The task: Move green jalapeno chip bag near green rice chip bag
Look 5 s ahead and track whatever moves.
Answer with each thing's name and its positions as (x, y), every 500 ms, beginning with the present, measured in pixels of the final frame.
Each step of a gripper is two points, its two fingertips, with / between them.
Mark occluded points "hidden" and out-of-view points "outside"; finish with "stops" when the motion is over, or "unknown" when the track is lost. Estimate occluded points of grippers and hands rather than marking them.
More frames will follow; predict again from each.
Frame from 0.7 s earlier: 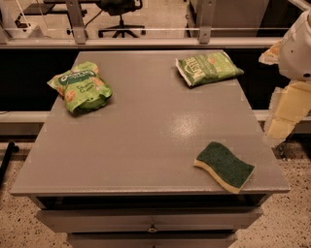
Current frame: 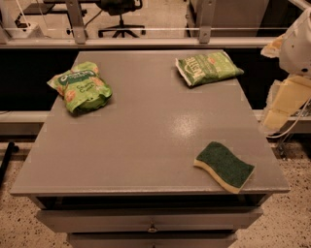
green Kettle jalapeno chip bag: (208, 69) (208, 69) (208, 69) (208, 68) (208, 67) (207, 66) (205, 58) (198, 46) (185, 46) (171, 53) (155, 58)
robot gripper: (263, 132)/(262, 53) (246, 104)/(258, 38) (226, 89)/(244, 35) (210, 82)/(229, 40) (205, 80)/(218, 50) (203, 75)/(208, 59) (204, 61)/(205, 52) (200, 45)/(201, 36) (187, 45)/(188, 35) (173, 52)/(174, 42) (157, 58)/(159, 48)

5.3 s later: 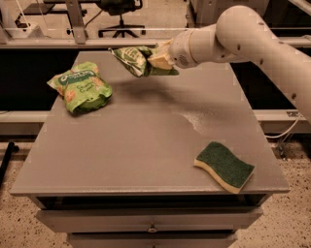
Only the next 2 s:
green Kettle jalapeno chip bag: (144, 61) (137, 70) (130, 76) stops
robot gripper: (147, 62)/(149, 52) (140, 69)/(142, 60) (133, 76)/(136, 67) (135, 82)/(151, 57) (138, 89)/(167, 46)

